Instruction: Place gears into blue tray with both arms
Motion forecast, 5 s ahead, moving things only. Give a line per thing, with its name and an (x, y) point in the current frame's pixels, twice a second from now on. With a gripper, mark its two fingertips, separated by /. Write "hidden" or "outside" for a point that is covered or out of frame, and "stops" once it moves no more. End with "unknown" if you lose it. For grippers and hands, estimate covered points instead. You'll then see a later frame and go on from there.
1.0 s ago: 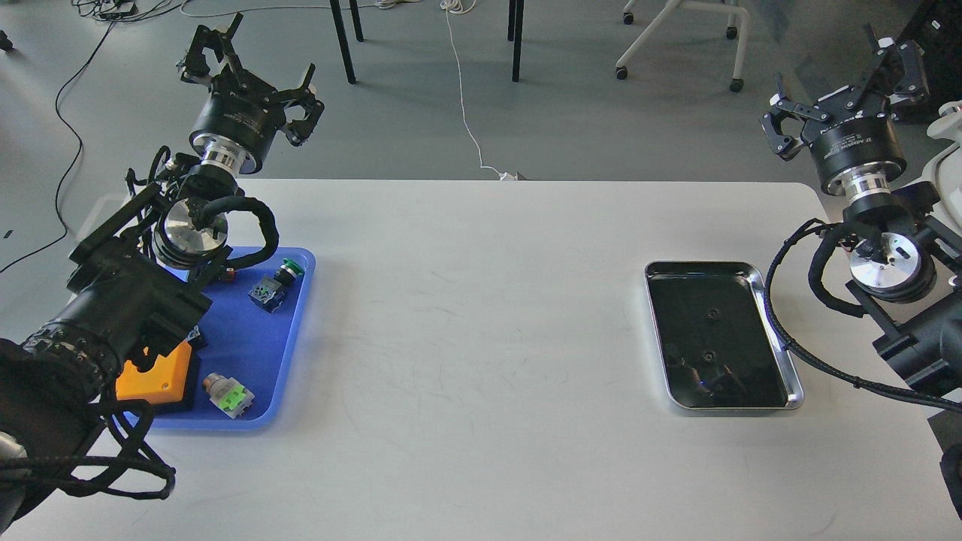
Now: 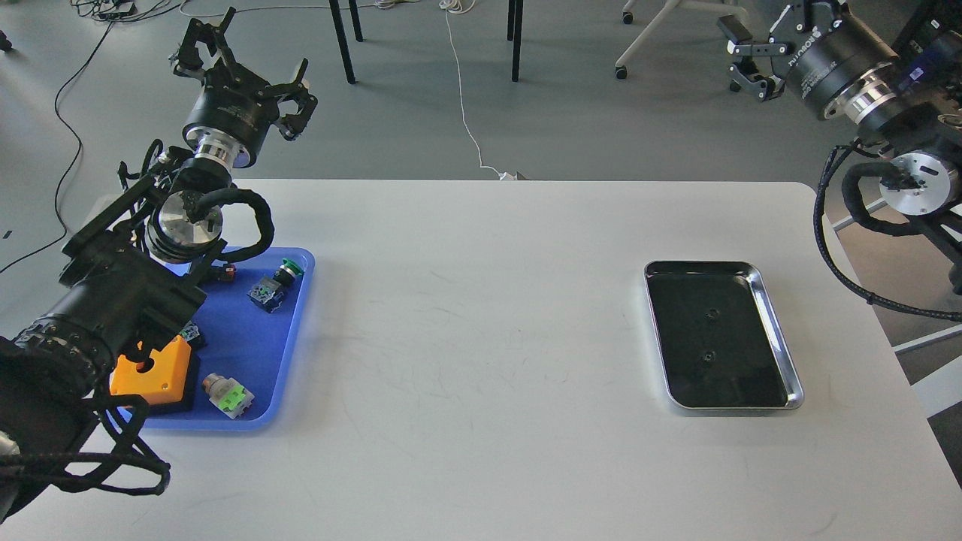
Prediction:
small black gear: (714, 314) (714, 314) (714, 314) (714, 314) (714, 314) (714, 314) (711, 316) (668, 289) (505, 295) (461, 344) (470, 356)
robot's left gripper: (228, 18)/(296, 61) (201, 10)/(272, 55) (188, 8)/(260, 53) (190, 13)/(261, 57) (189, 13)/(260, 58) (178, 11)/(251, 56) (177, 11)/(250, 56) (174, 9)/(247, 54) (160, 3)/(235, 49) (176, 9)/(247, 57) (173, 9)/(245, 57)
robot's right gripper: outside/(716, 18) (595, 80)/(636, 103) (654, 257)/(696, 231) (679, 308)/(711, 281) (699, 324)/(723, 304) (698, 323)/(717, 307) (705, 322)/(715, 313) (664, 294)/(674, 285) (498, 289)/(507, 280) (455, 351)/(464, 342) (466, 359)/(477, 347)

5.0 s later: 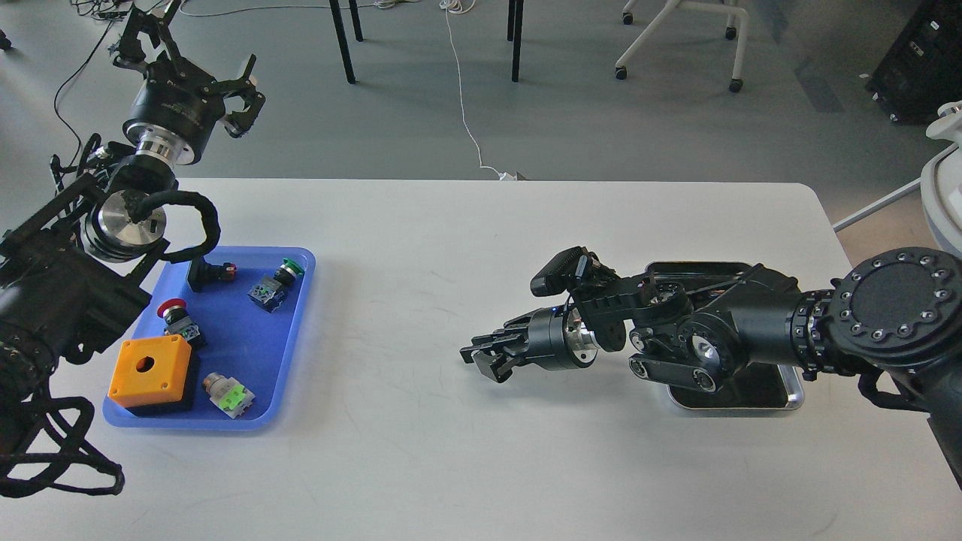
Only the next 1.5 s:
robot's right gripper: (466, 359)/(477, 347) (459, 358)/(487, 331) (417, 224)/(457, 219) outside/(656, 45)

